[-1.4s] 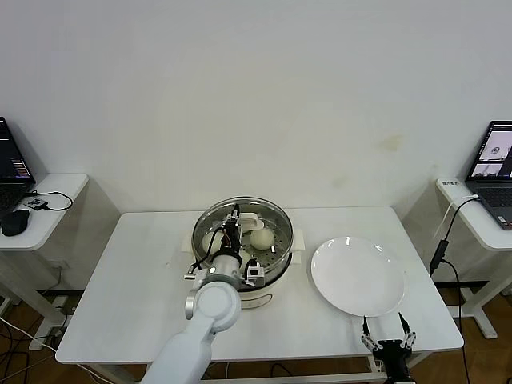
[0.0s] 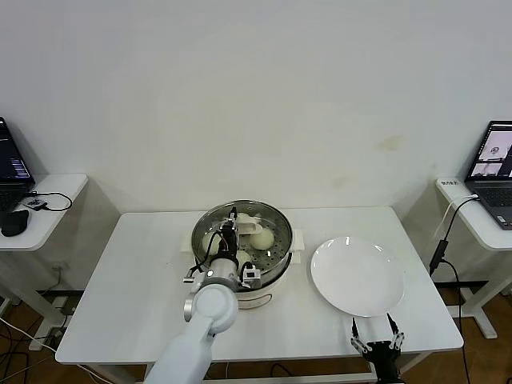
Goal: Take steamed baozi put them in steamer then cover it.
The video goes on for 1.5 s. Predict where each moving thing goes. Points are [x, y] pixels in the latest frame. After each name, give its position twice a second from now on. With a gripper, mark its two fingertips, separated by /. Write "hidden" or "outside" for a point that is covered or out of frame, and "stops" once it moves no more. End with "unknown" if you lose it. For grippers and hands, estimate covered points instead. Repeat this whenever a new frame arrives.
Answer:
robot's left gripper: [236, 208]/[237, 211] [235, 205]/[239, 222] [204, 227]/[222, 250] [146, 285]/[183, 296]
robot's right gripper: [389, 315]/[356, 318] [388, 316]/[355, 319] [385, 313]/[352, 316] [375, 312]/[342, 319]

